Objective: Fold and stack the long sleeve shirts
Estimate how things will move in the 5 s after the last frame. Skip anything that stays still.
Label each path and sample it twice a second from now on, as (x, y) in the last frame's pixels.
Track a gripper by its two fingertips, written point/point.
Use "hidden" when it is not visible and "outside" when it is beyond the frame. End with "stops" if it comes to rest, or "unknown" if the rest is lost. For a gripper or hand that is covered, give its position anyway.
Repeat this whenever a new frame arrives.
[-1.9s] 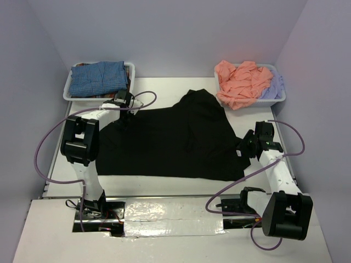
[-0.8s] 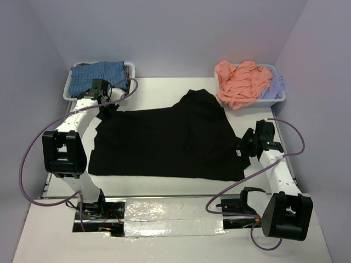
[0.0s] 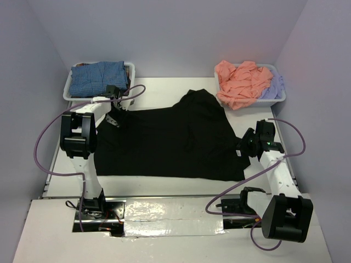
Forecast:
robot's left gripper: (116, 127)/(120, 129) (116, 129)/(116, 129) (110, 130)/(113, 132) (111, 132)/(111, 132) (89, 148)/(89, 148) (80, 151)/(89, 155) (79, 136)/(89, 139) (86, 156)/(95, 159) (83, 144)/(97, 148) (81, 164)/(96, 167) (91, 173)/(91, 173)
robot's right gripper: (237, 146)/(242, 150) (237, 146)/(243, 150) (237, 146)/(242, 150) (237, 146)/(242, 150) (235, 146)/(241, 149) (234, 145)/(246, 155) (231, 149)/(242, 162) (239, 163)/(239, 164) (241, 159)/(246, 171) (233, 168)/(240, 181) (236, 172)/(236, 172)

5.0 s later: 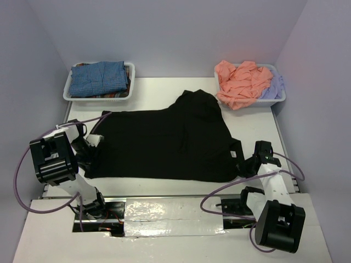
black long sleeve shirt: (168, 142) (165, 149) (164, 151) stops
robot's left gripper: (89, 171)/(92, 172) (86, 181)/(86, 181) (69, 161)/(80, 167) (82, 89)/(92, 94) (172, 107)/(179, 114) (175, 111)/(182, 117) (172, 112)/(179, 118) (170, 114)/(177, 120) stops
robot's right gripper: (235, 172)/(235, 172) (238, 174)/(238, 174) (244, 139)/(255, 152) (226, 116)/(230, 118) (216, 119)/(225, 124) (215, 112)/(220, 115) (215, 116)/(222, 120) (211, 117)/(217, 119) (211, 115)/(213, 115) (212, 121)/(212, 121) (208, 132)/(208, 132)

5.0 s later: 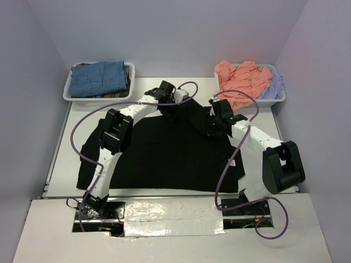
robot's right gripper: (208, 132)/(208, 132) (190, 143)/(205, 140) (210, 121)/(218, 124) (210, 111)/(216, 116) (211, 110)/(216, 115) (207, 114)/(214, 119) (213, 117)/(213, 117) (213, 113)/(213, 113) (213, 111)/(213, 111) (198, 127)/(198, 127) (173, 158)/(180, 154)

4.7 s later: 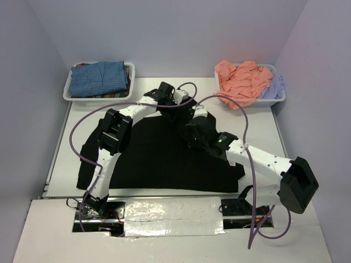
robot's left gripper: (170, 115)/(178, 122) (172, 115)/(180, 122) (176, 110)/(184, 119) (177, 123)/(180, 130) (179, 136)/(182, 145) (175, 139)/(178, 146) (176, 140)/(179, 149) (170, 145)/(173, 153) (170, 151)/(170, 151) stops
robot's right gripper: (188, 137)/(188, 137) (170, 161)/(180, 155) (192, 151)/(194, 151) (191, 151)/(198, 153) (192, 149)/(200, 151) (192, 148)/(195, 148) (193, 148)/(193, 148) (193, 148)/(193, 148) (193, 148)/(193, 148) (185, 147)/(194, 148) (183, 150)/(192, 150)

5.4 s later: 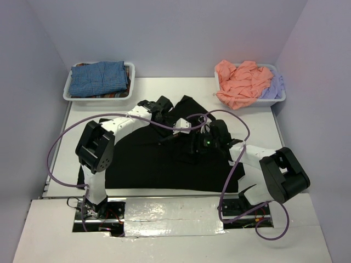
robot's left gripper: (173, 149)/(173, 149) (173, 148)/(173, 148) (172, 148)/(172, 148) (176, 138)/(176, 138) (174, 143)/(174, 143) (170, 156)/(170, 156) (176, 151)/(176, 151) (178, 148)/(178, 148) (178, 149)/(178, 149) (178, 149)/(178, 149) (186, 145)/(186, 145)
robot's right gripper: (182, 149)/(191, 148) (181, 149)/(190, 148) (184, 147)/(184, 147) (191, 143)/(191, 143) (191, 152)/(191, 152) (191, 172)/(198, 167) (195, 158)/(205, 158) (189, 150)/(200, 153) (186, 150)/(193, 153) (192, 147)/(192, 147) (201, 150)/(201, 150)

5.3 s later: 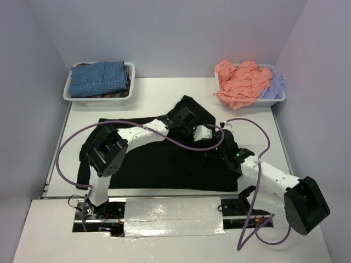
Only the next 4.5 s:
robot's left gripper: (189, 142)/(189, 142) (184, 133)/(186, 143) (175, 129)/(179, 138) (165, 155)/(164, 165) (171, 154)/(170, 164) (175, 158)/(174, 161) (175, 160)/(175, 160) (175, 160)/(175, 160) (175, 166)/(175, 166) (174, 167)/(169, 176)
robot's right gripper: (204, 150)/(204, 150) (203, 150)/(213, 153) (213, 149)/(220, 153) (203, 166)/(210, 171) (197, 168)/(204, 173) (197, 167)/(200, 169) (199, 167)/(199, 167) (201, 165)/(201, 165) (208, 174)/(208, 174) (207, 175)/(213, 177)

